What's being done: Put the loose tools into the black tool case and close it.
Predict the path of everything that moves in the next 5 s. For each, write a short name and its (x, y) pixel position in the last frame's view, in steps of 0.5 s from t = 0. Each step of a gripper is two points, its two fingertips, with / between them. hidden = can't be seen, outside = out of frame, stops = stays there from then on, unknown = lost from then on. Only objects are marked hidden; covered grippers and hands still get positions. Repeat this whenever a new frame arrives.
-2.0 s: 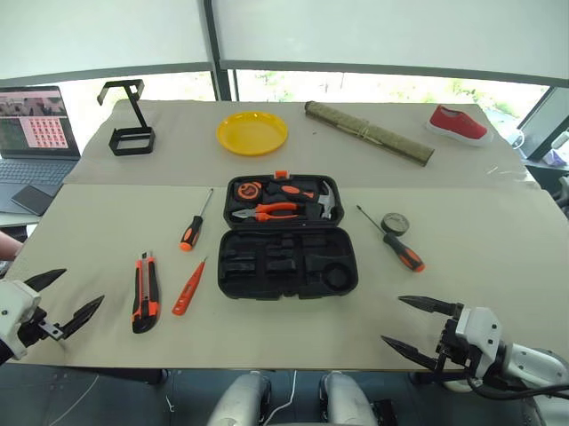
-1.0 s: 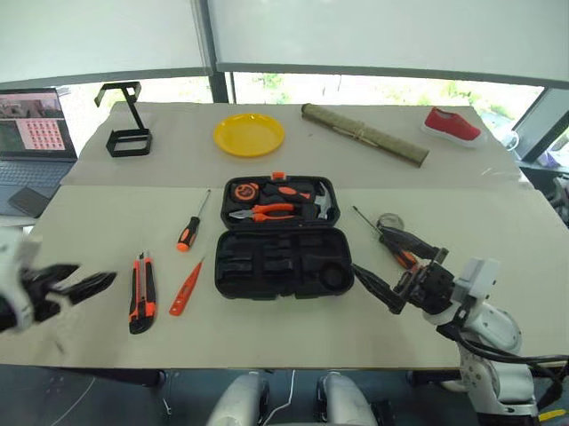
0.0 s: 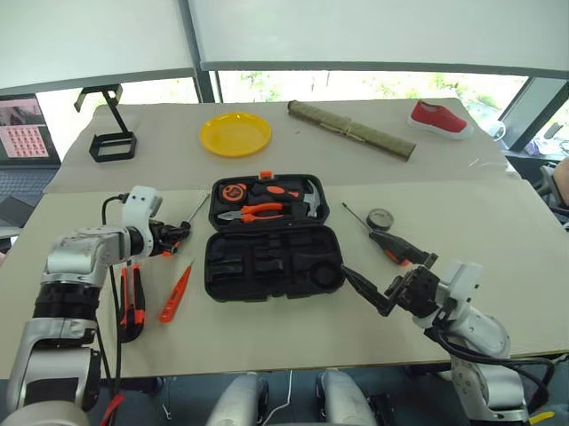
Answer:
black and orange flathead screwdriver: (185, 227) (216, 229) (263, 236) stops
black and orange Phillips screwdriver: (380, 237) (379, 236) (381, 237) (384, 238) (385, 239) (383, 238) (383, 238) (383, 238) (383, 238) (386, 239) (355, 240)
left gripper: (184, 228)/(190, 233) (209, 228)/(213, 234) (250, 233)/(250, 241) (254, 234)/(255, 243) (260, 226)/(261, 244) (263, 218)/(268, 224) (265, 232)/(266, 236) (233, 215)/(237, 238) (204, 254)/(211, 299) (228, 251)/(234, 294) (216, 254)/(226, 296)
right gripper: (370, 231)/(340, 264) (372, 232)/(345, 267) (376, 235)/(348, 271) (377, 235)/(346, 270) (377, 234)/(346, 270) (376, 234)/(348, 270) (376, 234)/(348, 270) (429, 250)/(393, 279) (468, 281)/(432, 303) (415, 232)/(389, 250) (377, 235)/(364, 250)

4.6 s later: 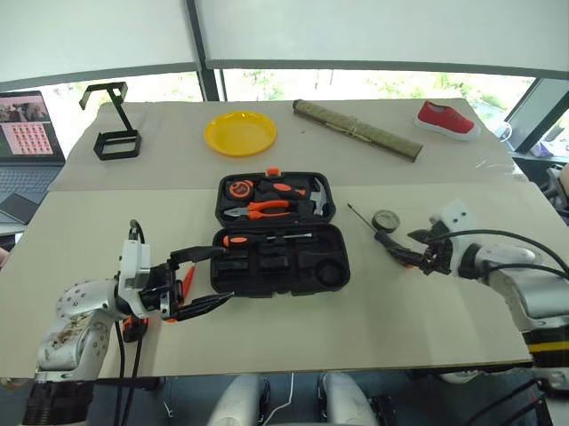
black and orange flathead screwdriver: (264, 238) (263, 239) (261, 239) (260, 240) (256, 240) (255, 240) stops
black and orange Phillips screwdriver: (384, 239) (347, 240) (311, 242) (289, 246) (283, 245) (281, 245) stops
orange voltage tester pen: (180, 293) (179, 294) (177, 294) (175, 296) (172, 298) (171, 299) stops
orange and black utility knife: (136, 301) (134, 302) (133, 302) (130, 304) (126, 307) (125, 308) stops
black tape roll: (385, 222) hidden hidden hidden hidden hidden (373, 219) hidden hidden hidden hidden
black tool case: (279, 235) (277, 236) (276, 236) (273, 236) (269, 237) stops
left gripper: (229, 250)/(235, 293) (213, 255)/(223, 296) (198, 261)/(212, 300) (189, 266)/(206, 305) (189, 266)/(206, 305) (190, 265)/(208, 304) (190, 264)/(209, 302) (191, 263)/(210, 302) (191, 272)/(209, 311) (158, 292)/(182, 326) (83, 324)/(121, 342)
right gripper: (407, 234)/(388, 249) (369, 235)/(359, 250) (331, 236)/(329, 251) (307, 238)/(310, 255) (301, 236)/(302, 252) (289, 223)/(289, 240) (278, 219)/(278, 232) (274, 240)/(275, 246) (271, 242)/(272, 248) (280, 244)/(279, 257) (307, 247)/(303, 275)

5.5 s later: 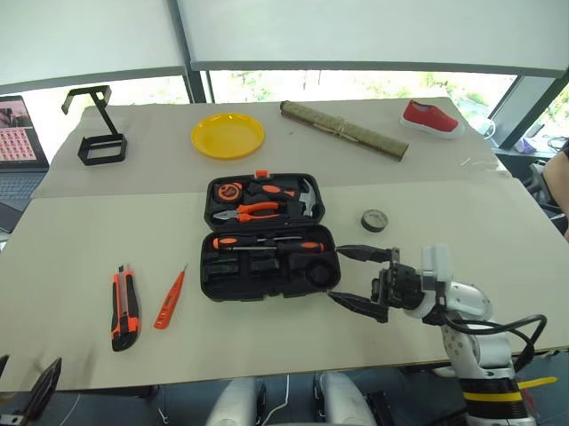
orange voltage tester pen: (170, 300) (170, 300) (168, 301) (172, 291) (181, 263) (245, 263) stops
left gripper: (8, 355)/(60, 358) (76, 300)/(121, 311) (153, 298)/(194, 303) (169, 290)/(184, 293) (177, 261)/(185, 269) (236, 256)/(237, 269) (239, 247)/(241, 268) (242, 238)/(245, 268) (242, 237)/(245, 262) (241, 256)/(241, 261) (244, 257)/(244, 262)
right gripper: (335, 249)/(327, 293) (335, 250)/(327, 298) (325, 243)/(320, 294) (328, 242)/(321, 292) (342, 243)/(333, 292) (356, 239)/(340, 284) (353, 240)/(338, 285) (351, 241)/(336, 287) (347, 239)/(332, 285) (341, 231)/(325, 275) (341, 234)/(326, 279)

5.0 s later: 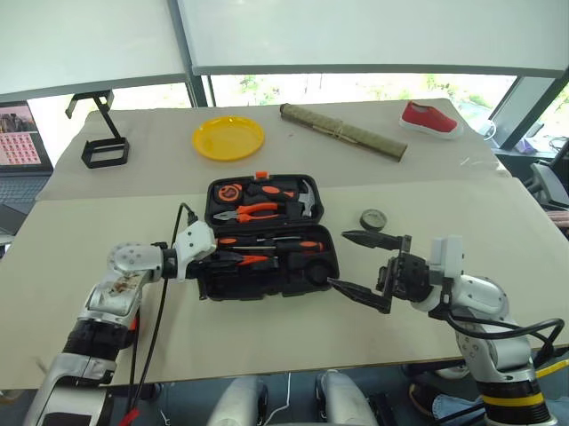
orange and black utility knife: (125, 308) (125, 308) (130, 304) (126, 307) (152, 298) (238, 282) (258, 277) (262, 279) stops
left gripper: (244, 257)/(244, 262) (115, 278)/(153, 300) (58, 352)/(105, 347) (105, 310)/(144, 303) (142, 300)/(162, 302) (226, 272)/(228, 298) (246, 274)/(248, 290) (252, 261)/(255, 282) (258, 249)/(261, 270) (260, 265)/(262, 277) (261, 278)/(262, 283)
right gripper: (341, 234)/(326, 279) (352, 247)/(340, 294) (333, 249)/(325, 304) (331, 249)/(326, 306) (332, 247)/(326, 303) (352, 250)/(342, 303) (354, 253)/(341, 305) (354, 251)/(340, 301) (353, 250)/(339, 299) (350, 250)/(337, 298) (348, 249)/(334, 297)

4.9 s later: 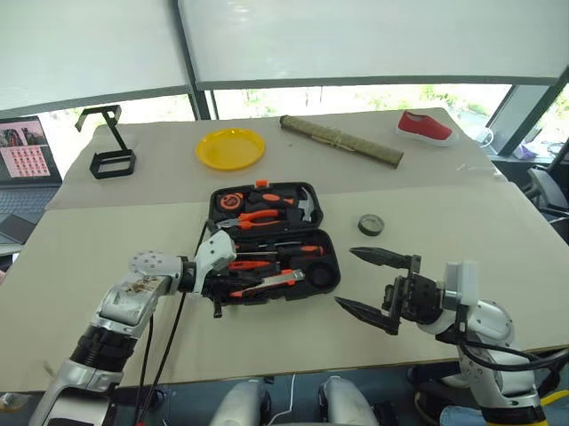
left gripper: (261, 279)/(262, 283) (260, 275)/(260, 280) (263, 269)/(263, 273) (266, 271)/(266, 275) (266, 272)/(266, 277) (269, 275)/(269, 279) (272, 278)/(272, 282) (259, 277)/(261, 285) (197, 266)/(207, 294) (170, 255)/(184, 296) (179, 257)/(193, 297)
right gripper: (349, 249)/(334, 297) (348, 248)/(333, 296) (348, 248)/(333, 296) (348, 245)/(332, 291) (349, 243)/(332, 288) (349, 243)/(332, 288) (349, 243)/(332, 287) (361, 243)/(341, 284) (403, 245)/(376, 277) (401, 212)/(378, 243) (373, 219)/(363, 245)

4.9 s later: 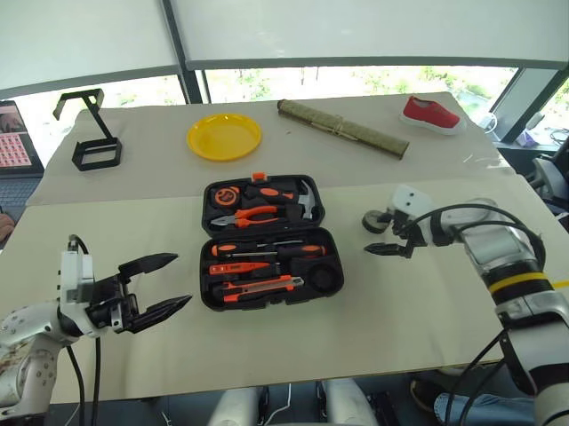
black and orange flathead screwdriver: (254, 247) (252, 246) (256, 247) (259, 248) (261, 248) (257, 249) (259, 250) (260, 255) stops
black and orange Phillips screwdriver: (283, 252) (280, 251) (283, 253) (286, 254) (288, 255) (285, 255) (287, 256) (288, 261) stops
orange voltage tester pen: (243, 267) (241, 266) (244, 267) (247, 268) (249, 269) (245, 270) (246, 271) (248, 276) stops
orange and black utility knife: (260, 288) (258, 287) (261, 288) (264, 290) (266, 291) (263, 292) (264, 292) (266, 298) (270, 300) (271, 300) (268, 296)
black tape roll: (374, 222) (371, 225) (355, 246) (339, 267) (331, 281) (328, 280) (329, 281) (331, 286) (335, 290) stops
black tool case: (269, 243) (267, 242) (270, 243) (273, 244) (275, 245) (271, 245) (272, 246) (274, 251) (278, 253) (279, 252) (278, 246)
left gripper: (179, 256)/(193, 296) (180, 262)/(194, 304) (177, 267)/(191, 310) (174, 273)/(188, 317) (164, 267)/(183, 304) (194, 251)/(198, 267) (208, 242)/(209, 250) (190, 244)/(208, 255) (201, 225)/(225, 231) (210, 230)/(227, 233) (211, 225)/(219, 229)
right gripper: (375, 219)/(364, 248) (365, 220)/(359, 233) (348, 240)/(346, 255) (332, 260)/(333, 278) (317, 274)/(323, 311) (327, 246)/(330, 262) (337, 231)/(337, 239) (353, 225)/(345, 238) (339, 208)/(320, 220) (328, 214)/(319, 222) (330, 212)/(325, 217)

